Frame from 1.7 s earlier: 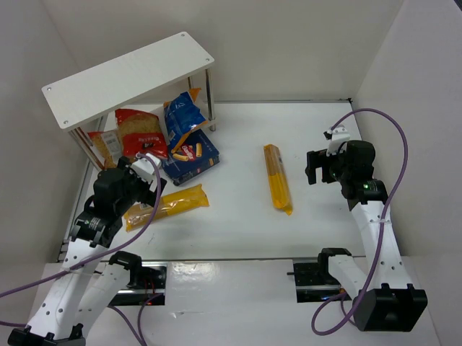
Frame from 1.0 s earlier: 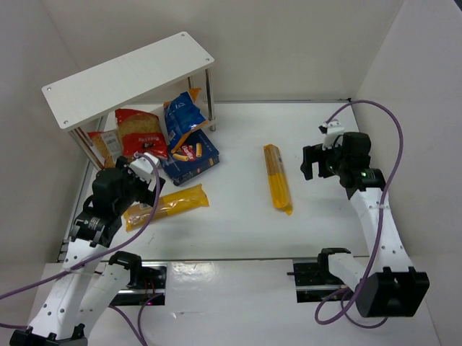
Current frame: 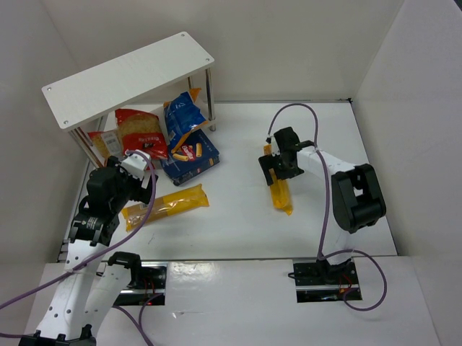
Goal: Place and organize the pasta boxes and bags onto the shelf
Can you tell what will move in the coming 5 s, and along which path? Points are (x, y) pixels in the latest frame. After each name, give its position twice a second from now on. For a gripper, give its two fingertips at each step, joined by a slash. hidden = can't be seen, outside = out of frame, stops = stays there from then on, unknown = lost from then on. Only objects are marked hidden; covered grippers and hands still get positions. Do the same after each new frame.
yellow spaghetti bag: (278, 179) (276, 177) (265, 167) (242, 158) (228, 172) (220, 180) (215, 180) (211, 179) (208, 174) (206, 170) (207, 169)
robot's left gripper: (126, 170)/(152, 182) (126, 170)/(152, 182) (129, 171)/(154, 183) (148, 169)/(167, 187) (170, 168)/(177, 195) (180, 171)/(182, 199) (188, 166)/(191, 194) (189, 161)/(193, 188) (190, 159)/(195, 185) (184, 158)/(190, 183) (184, 162)/(187, 172)
robot's right gripper: (269, 184)/(290, 177) (275, 183)/(283, 180) (263, 179)/(270, 175) (243, 164)/(247, 159) (230, 187)/(230, 180) (227, 185)/(225, 178) (221, 187)/(220, 180) (218, 186)/(217, 178) (210, 179)/(210, 172) stops

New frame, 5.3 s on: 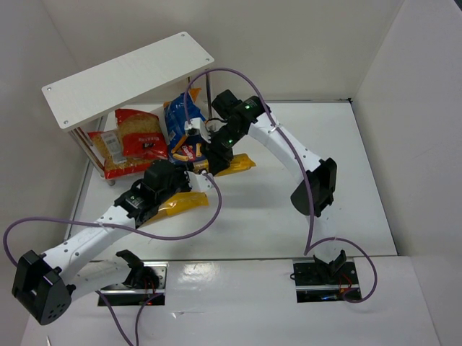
yellow spaghetti bag: (209, 169) (202, 171) (199, 167) (188, 141) (156, 156) (154, 218) stops
robot's left gripper: (185, 163)/(188, 173) (183, 169)/(187, 178) (181, 169)/(186, 178) (171, 148)/(179, 156) (144, 124)/(147, 125) (138, 134)/(165, 150) (150, 170)/(173, 182) (146, 180)/(169, 185) (145, 183)/(169, 188) (149, 184)/(172, 189) (143, 186)/(166, 190)
robot's right gripper: (210, 175)/(210, 167) (203, 167)/(205, 147) (250, 128)/(260, 113) (261, 157)/(272, 140) (278, 167)/(293, 153) (285, 167)/(301, 153) (277, 170)/(293, 159) (275, 171)/(290, 158) stops

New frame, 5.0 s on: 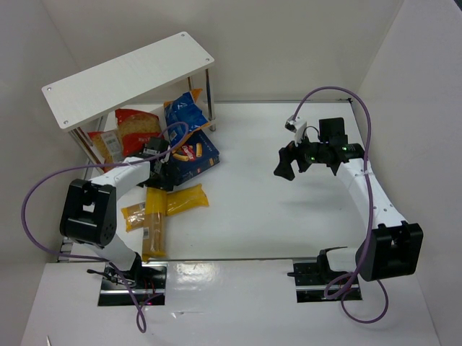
yellow spaghetti bag: (154, 220) (154, 213) (153, 201) (154, 196) (157, 188) (162, 172) (160, 156) (146, 138) (134, 126) (111, 112) (92, 104)
robot's left gripper: (143, 186)/(166, 190) (156, 188)/(160, 189) (157, 166)/(165, 169) (154, 162)/(162, 164) (154, 155)/(160, 156) (155, 138)/(160, 139) (149, 123)/(153, 123) (129, 104)/(135, 104) (117, 95)/(125, 95) (90, 77)/(101, 76) (65, 58)/(77, 58)

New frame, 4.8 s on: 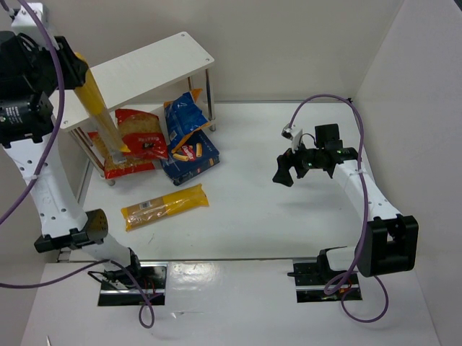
yellow spaghetti bag: (97, 105) (86, 102) (82, 102) (85, 101) (88, 97) stops
robot's left gripper: (74, 64)/(86, 64) (59, 61)/(72, 60) (52, 49)/(65, 49) (61, 46)/(73, 45) (75, 60)/(84, 59) (75, 60)/(84, 59) (75, 60)/(85, 60) (66, 65)/(96, 64) (57, 58)/(91, 58) (44, 70)/(82, 73) (46, 102)/(85, 106)

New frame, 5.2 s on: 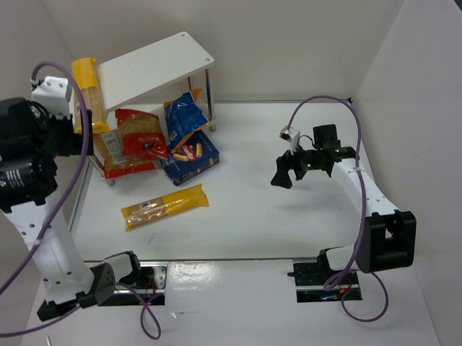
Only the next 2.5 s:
robot's left gripper: (51, 131)/(90, 134) (75, 174)/(109, 177) (93, 178)/(125, 182) (110, 176)/(139, 186) (105, 173)/(135, 181) (95, 174)/(125, 177)
robot's right gripper: (271, 182)/(283, 168) (273, 177)/(289, 160) (295, 170)/(318, 160) (315, 169)/(343, 163) stops

